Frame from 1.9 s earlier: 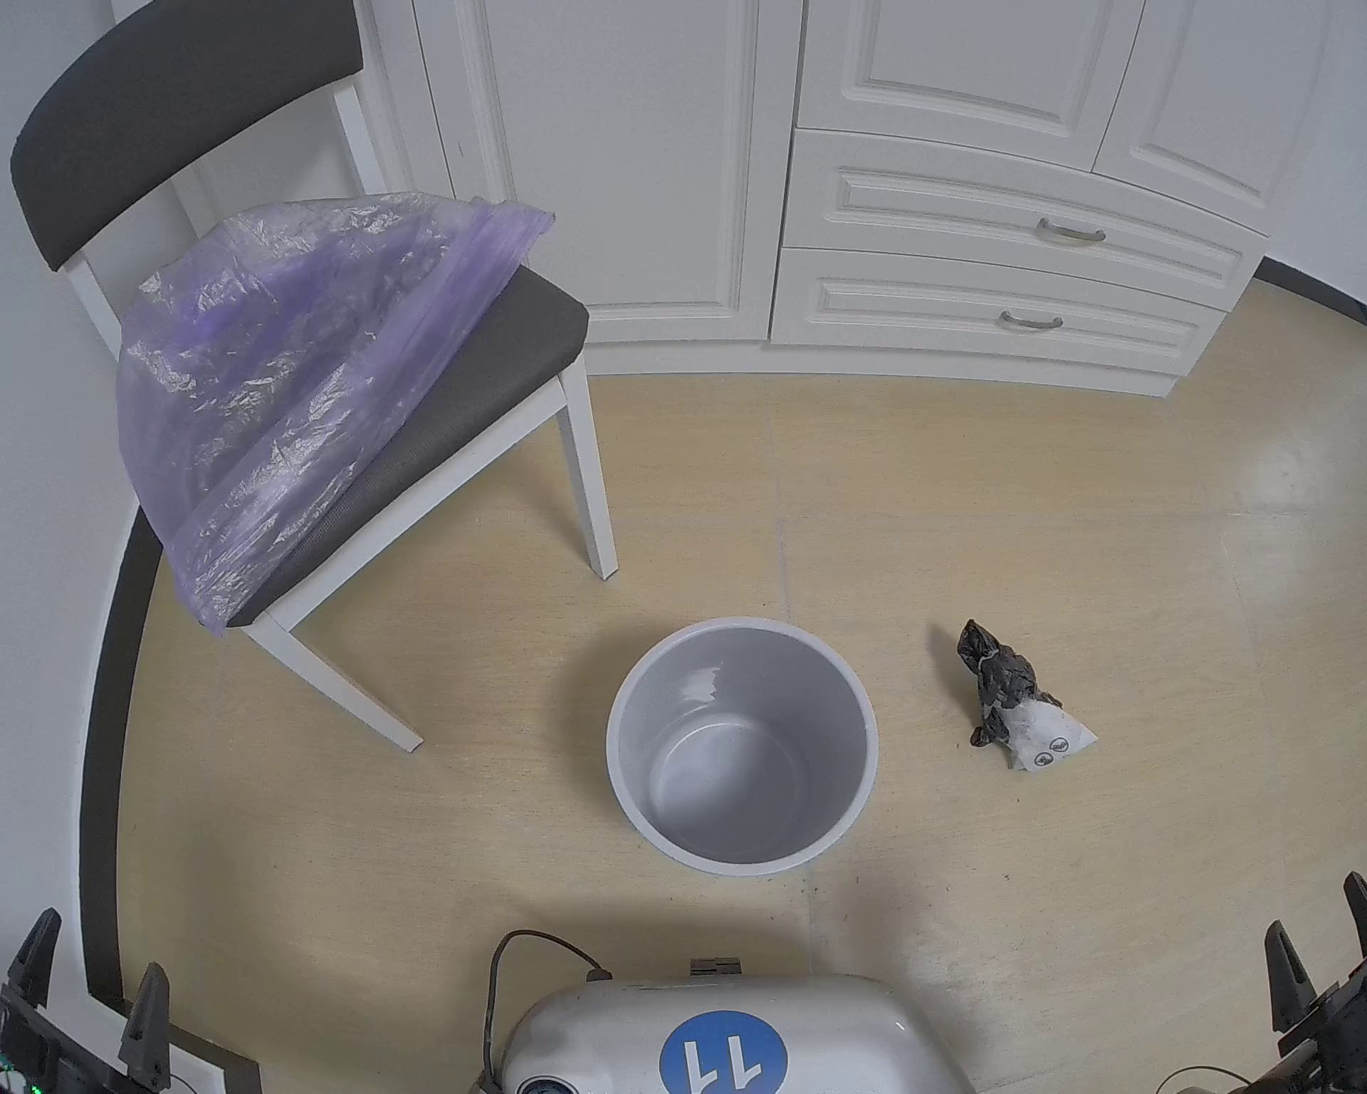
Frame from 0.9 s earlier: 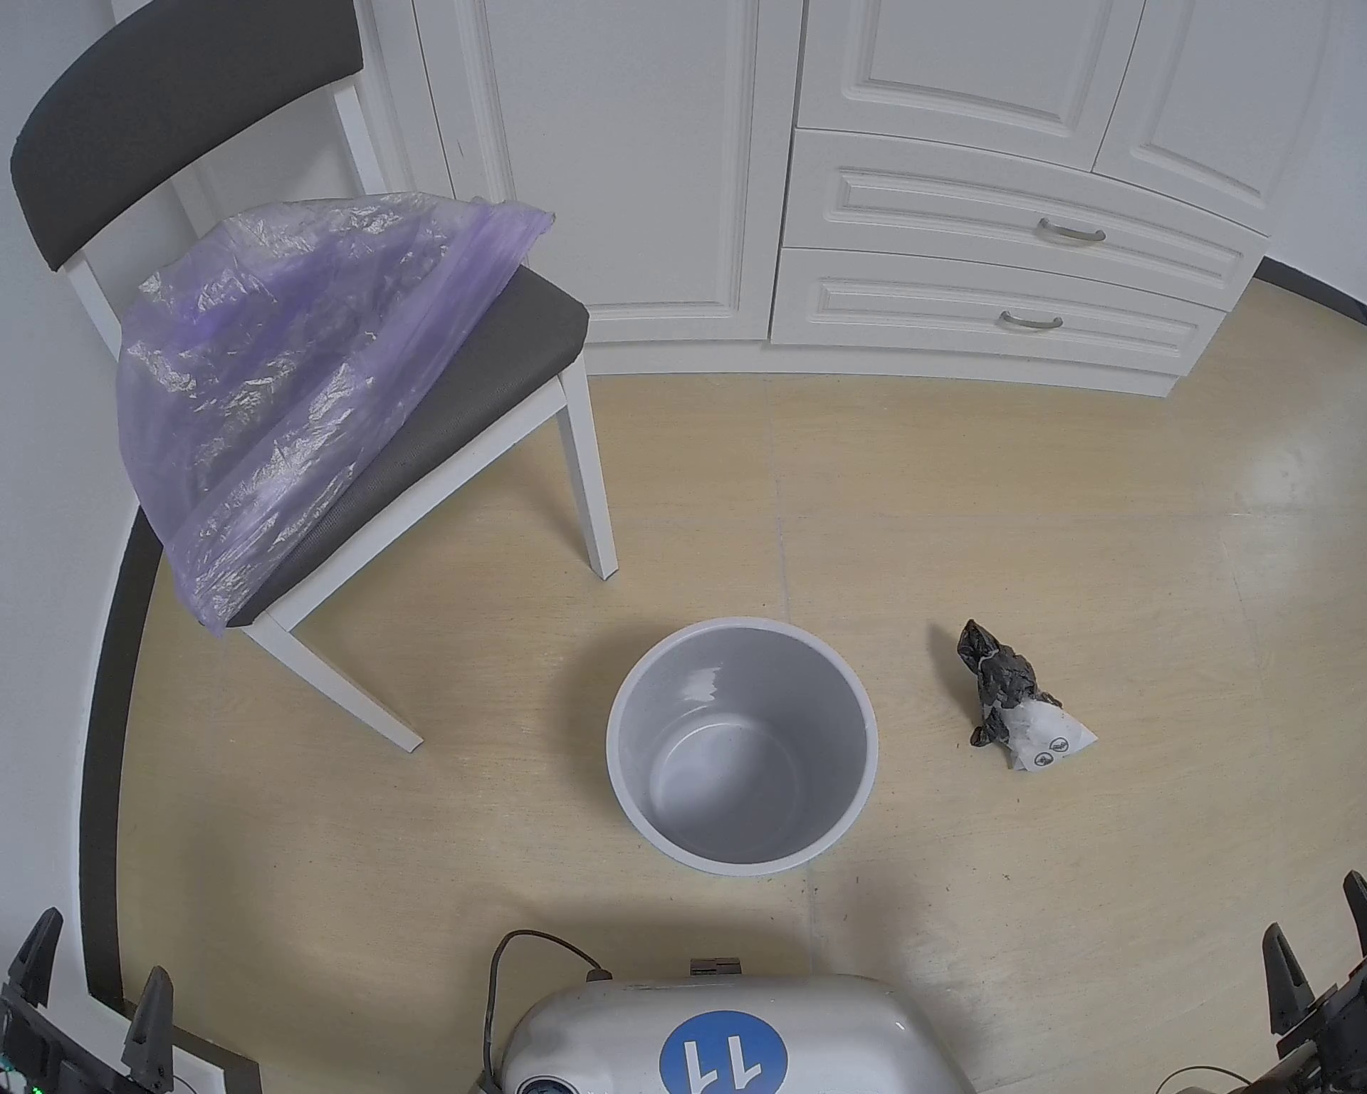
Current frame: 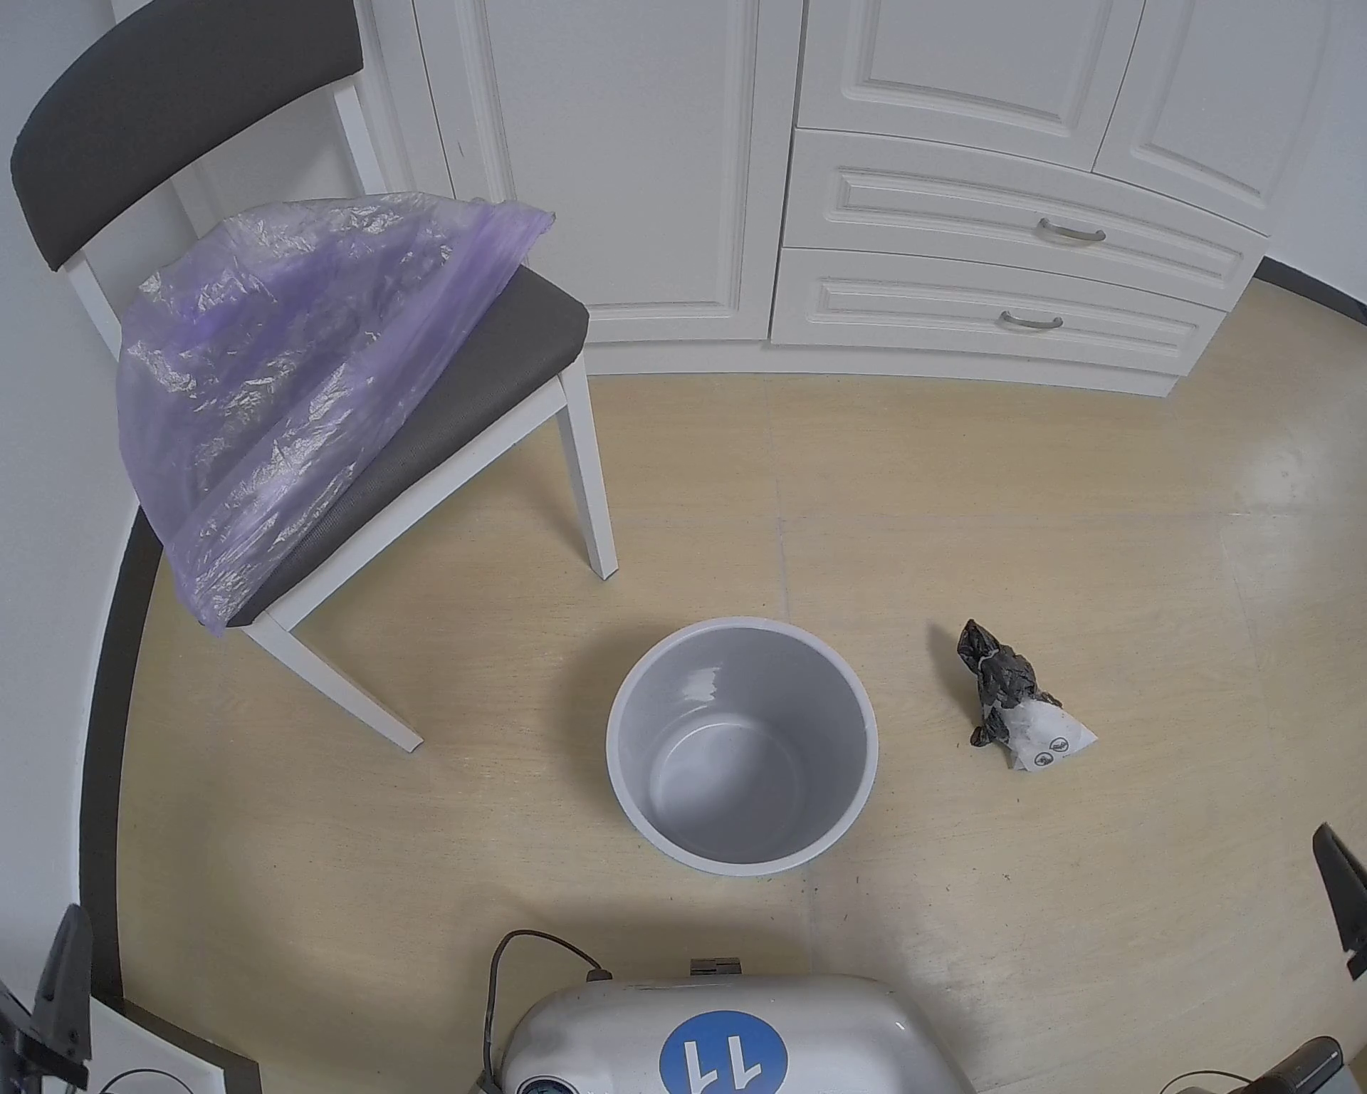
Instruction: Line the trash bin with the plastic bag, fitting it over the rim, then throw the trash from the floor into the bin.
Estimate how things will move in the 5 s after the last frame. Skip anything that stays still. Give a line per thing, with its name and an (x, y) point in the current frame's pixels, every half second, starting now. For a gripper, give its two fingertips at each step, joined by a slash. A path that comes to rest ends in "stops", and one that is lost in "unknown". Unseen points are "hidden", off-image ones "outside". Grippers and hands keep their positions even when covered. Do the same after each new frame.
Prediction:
purple plastic bag: (295, 367) (295, 367) (295, 367) (295, 367) (295, 366) (295, 353) (292, 339) (289, 342) stops
robot's left gripper: outside/(81, 912) outside/(83, 706) (72, 600)/(194, 640) (123, 598)/(242, 632) (139, 580)/(256, 611) (99, 553)/(210, 568) (52, 491)/(159, 493) (37, 487)/(139, 490) (89, 576)/(196, 611) (93, 571)/(199, 605) (75, 548)/(176, 572)
robot's right gripper: (1321, 831)/outside (1339, 638)/outside (1341, 572)/outside (1308, 559)/outside (1304, 546)/outside stops

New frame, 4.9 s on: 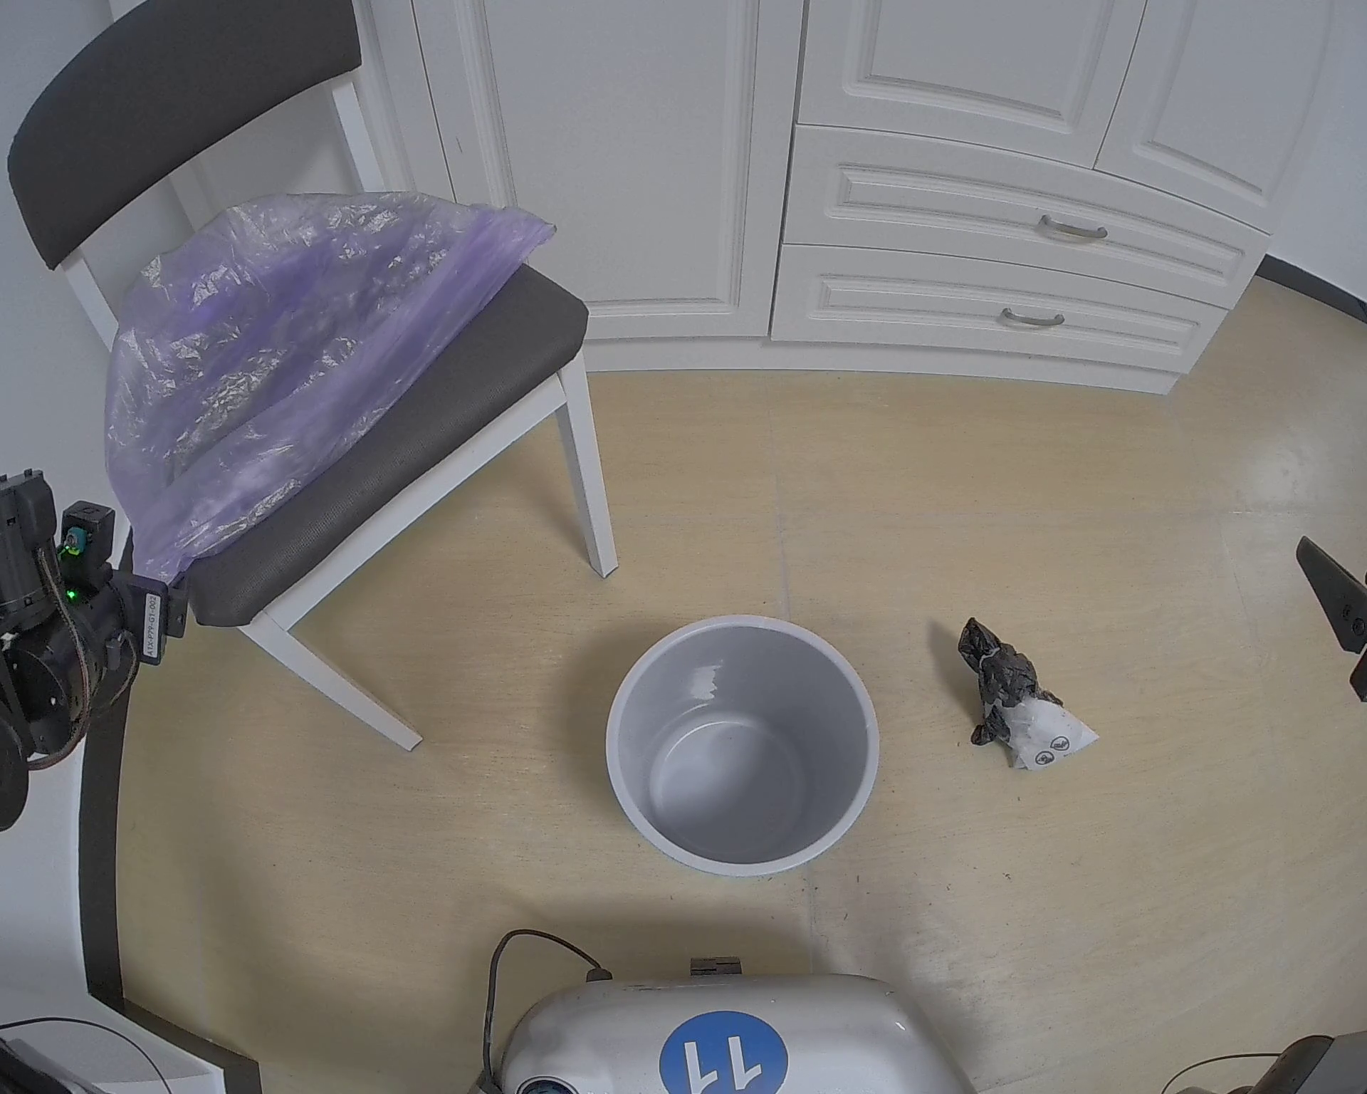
purple plastic bag: (288, 355) (287, 341) (288, 330) (291, 324) (295, 323) (300, 323) (330, 346) (364, 398) (411, 506) (495, 615) (530, 690)
robot's left gripper: (81, 558)/(182, 584) (48, 506)/(147, 522) (23, 456)/(118, 463) (43, 443)/(138, 452) (112, 447)/(117, 448) (157, 442)/(162, 443) (204, 388)/(210, 390) (156, 375)/(158, 380) (142, 448)/(142, 457) (295, 504)/(297, 515) (345, 650)/(346, 665)
robot's right gripper: (1306, 546)/outside (1304, 547)/outside (1306, 542)/outside (1315, 528)/outside (1318, 524)/outside (1291, 558)/(1358, 583) (1240, 605)/(1315, 613) (1219, 630)/(1299, 630) (1215, 643)/(1295, 639) (1198, 657)/(1282, 651) (1091, 725)/(1182, 720)

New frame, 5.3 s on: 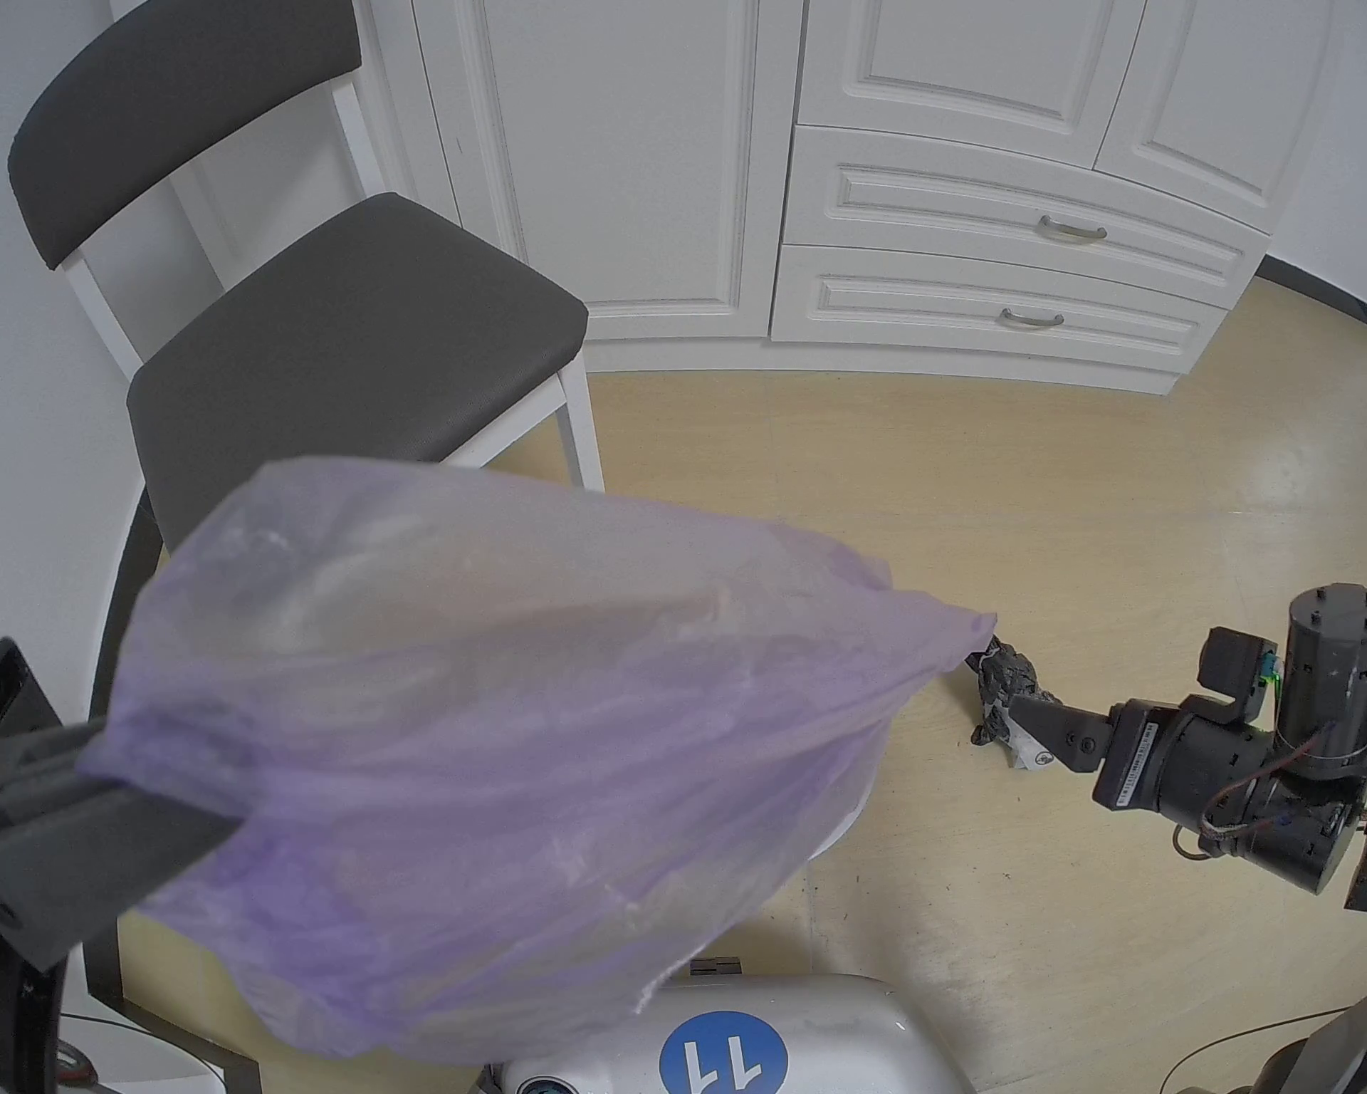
purple plastic bag: (498, 744) (419, 816) (410, 859) (449, 900) (468, 902) (452, 882) (458, 871) (483, 868) (508, 866) (530, 912) (475, 939)
robot's left gripper: (251, 767)/(246, 789) (114, 878)/(104, 907) (103, 883)/(92, 914) (110, 860)/(99, 889) (198, 883)/(190, 913) (160, 850)/(150, 882) (198, 860)/(190, 891) (240, 906)/(235, 938) (235, 958)/(233, 991) outside outside
robot's right gripper: (1017, 706)/(1111, 716) (958, 698)/(1052, 720) (940, 772)/(1040, 767) (1021, 789)/(1114, 753) (1028, 806)/(1116, 738) (983, 847)/(1076, 775) (987, 921)/(1075, 809) (944, 881)/(1040, 795) (952, 722)/(1049, 700) (941, 725)/(1039, 705) (919, 762)/(1017, 737)

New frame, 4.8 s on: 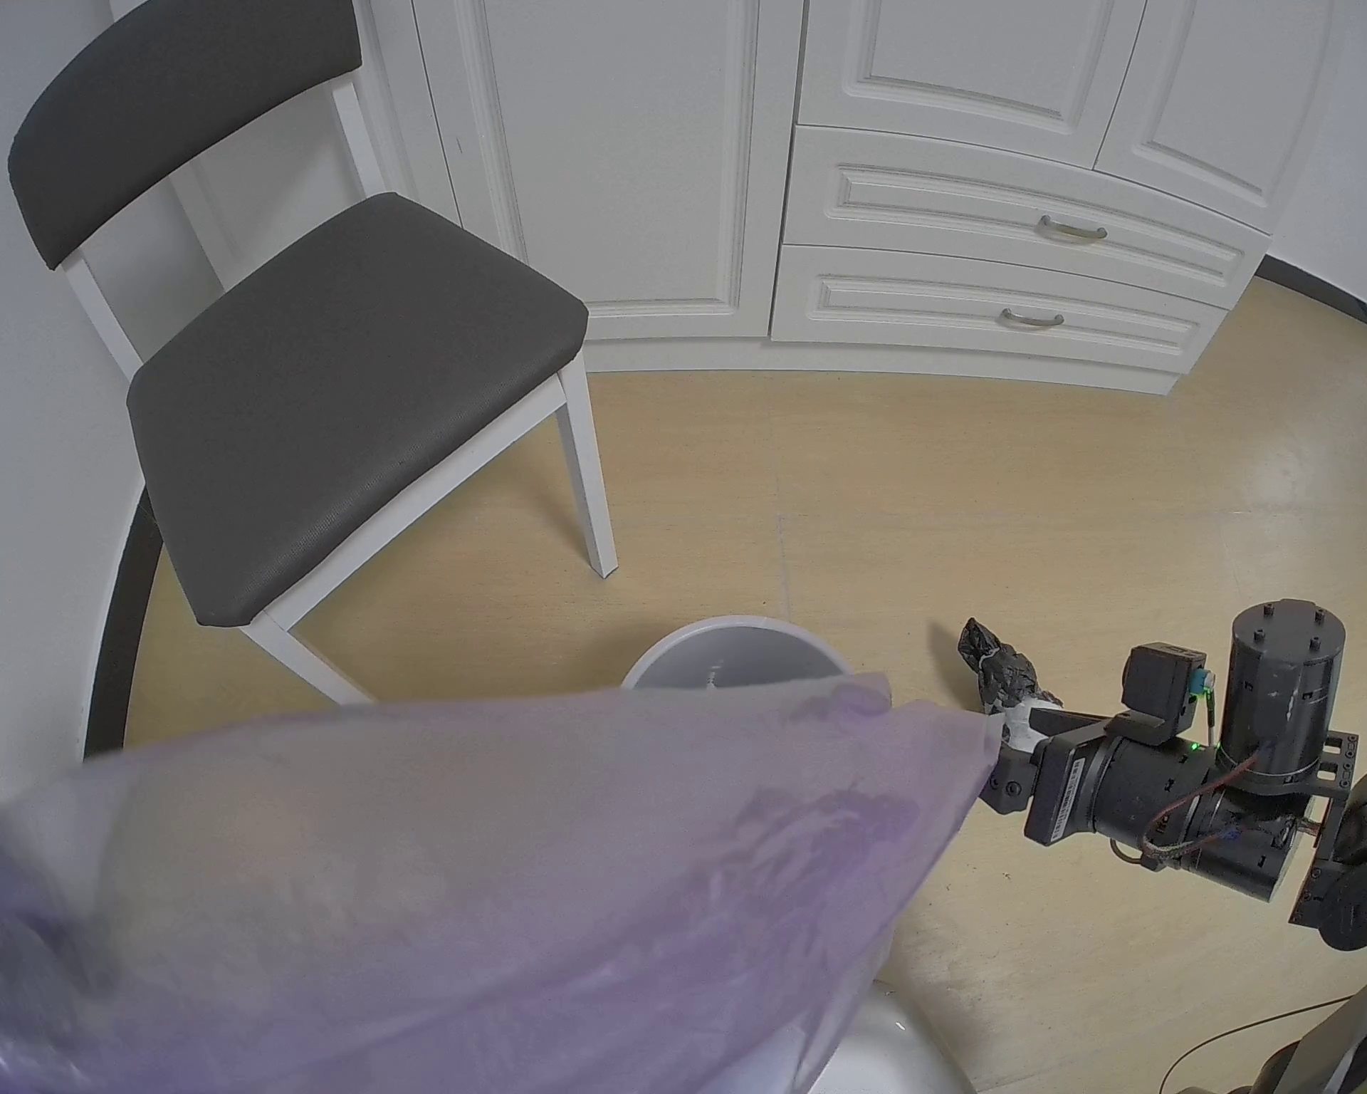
purple plastic bag: (487, 927) (456, 955) (473, 981) (562, 1003) (652, 1026) (692, 913) (765, 812) (829, 748) (852, 764) (875, 781) (866, 783)
robot's left gripper: outside outside outside outside outside (478, 856)/(480, 873) (557, 713)/(564, 722) (588, 636)/(596, 640) (610, 639)/(619, 642) (600, 632)/(610, 636) (586, 629)/(595, 632)
robot's right gripper: (934, 741)/(1033, 718) (900, 808)/(988, 774) (899, 908)/(968, 841) (916, 917)/(943, 887) (949, 846)/(953, 843) (996, 750)/(1001, 748) (1091, 696)/(1096, 694) (1128, 676)/(1132, 676) (1162, 696)/(1167, 694) (1177, 740)/(1181, 737) (1160, 764)/(1165, 761)

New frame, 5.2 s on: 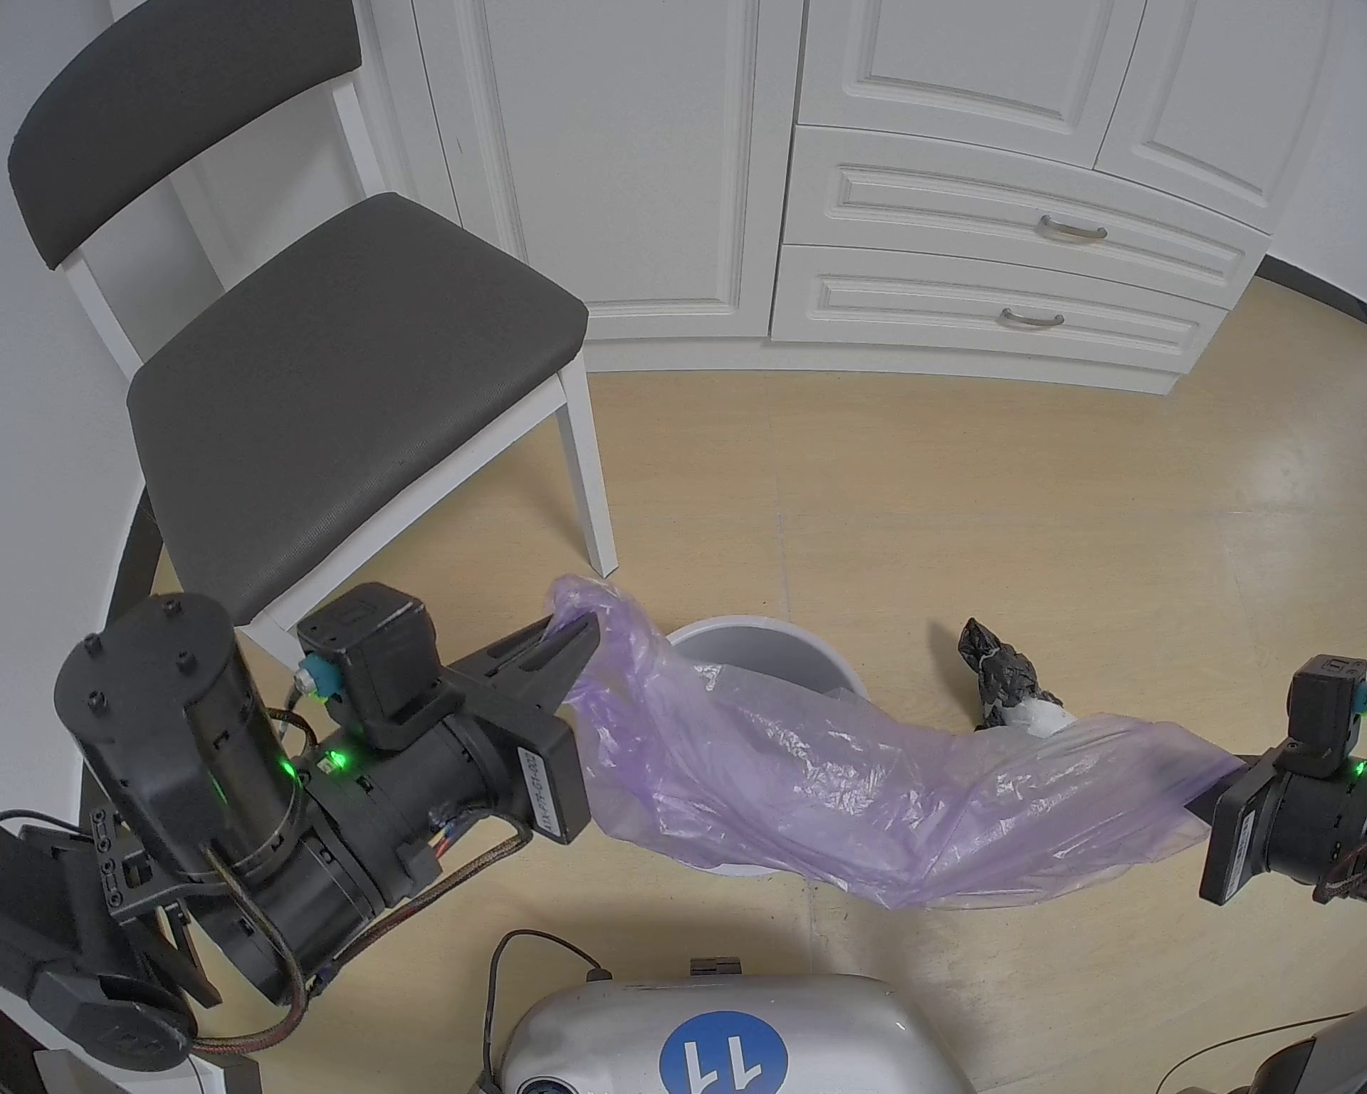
purple plastic bag: (859, 782) (854, 781) (841, 766) (833, 748) (833, 733) (831, 719) (820, 718) (811, 716) (807, 712) (809, 706) (814, 688)
robot's left gripper: (586, 630)/(596, 633) (589, 658)/(597, 662) (546, 635)/(553, 638) (535, 628)/(543, 631) (520, 622)/(528, 625) (503, 616)/(511, 618) (488, 609)/(495, 611) (476, 602)/(483, 605) (468, 598)/(475, 600) (485, 605)/(492, 607) (546, 589)/(553, 591)
robot's right gripper: (1157, 770)/(1162, 767) (1162, 766)/(1168, 763) (1165, 764)/(1170, 761) (1170, 761)/(1175, 758) (1180, 753)/(1185, 751) (1190, 741)/(1195, 739) (1203, 736)/(1208, 734) (1210, 749)/(1215, 746) (1215, 749)/(1220, 746) (1218, 746)/(1223, 743) (1180, 697)/(1185, 695)

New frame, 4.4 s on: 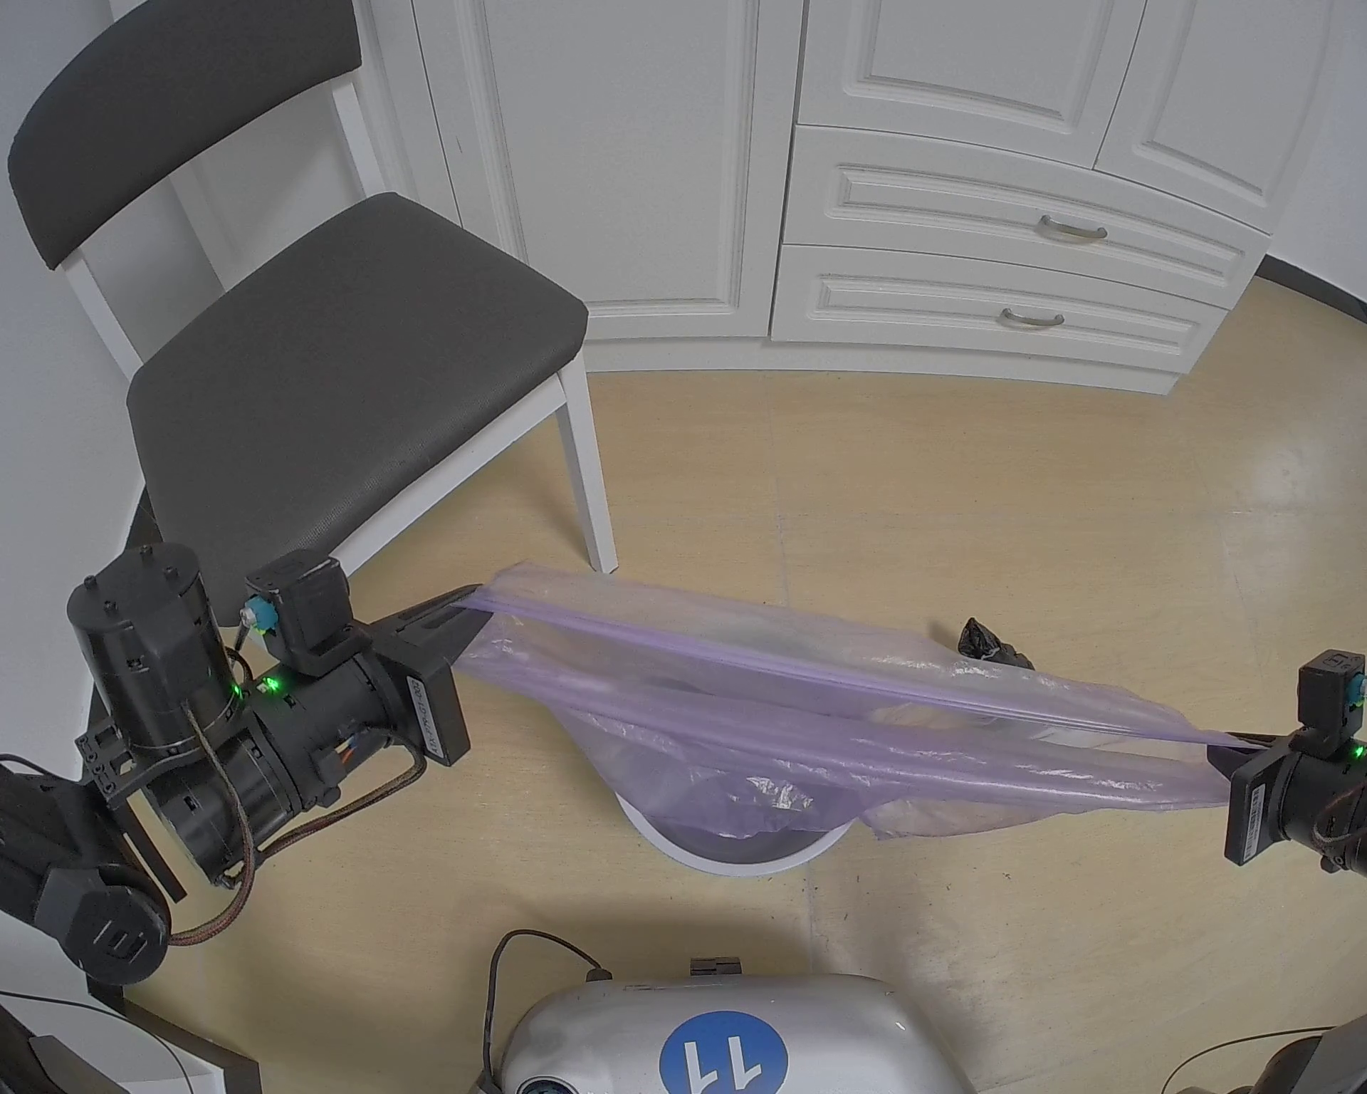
purple plastic bag: (807, 709) (813, 691) (819, 673) (823, 678) (824, 717) (812, 747) (752, 746) (721, 741) (701, 739) (721, 736) (762, 731)
robot's left gripper: (472, 600)/(479, 602) (533, 603)/(540, 605) (656, 587)/(664, 590) (792, 705)/(801, 710) (796, 729)/(804, 732) (739, 708)/(746, 709) (625, 681)/(631, 681) (598, 661)/(604, 661) (586, 645)/(592, 645) (615, 677)/(621, 677) (650, 697)/(656, 697)
robot's right gripper: (1219, 746)/(1224, 743) (1193, 716)/(1198, 713) (1124, 666)/(1129, 664) (1021, 676)/(1028, 674) (1006, 697)/(1012, 695) (931, 744)/(937, 743) (807, 732)/(813, 732) (733, 729)/(738, 730) (687, 720)/(692, 721) (758, 698)/(762, 700) (872, 645)/(878, 645)

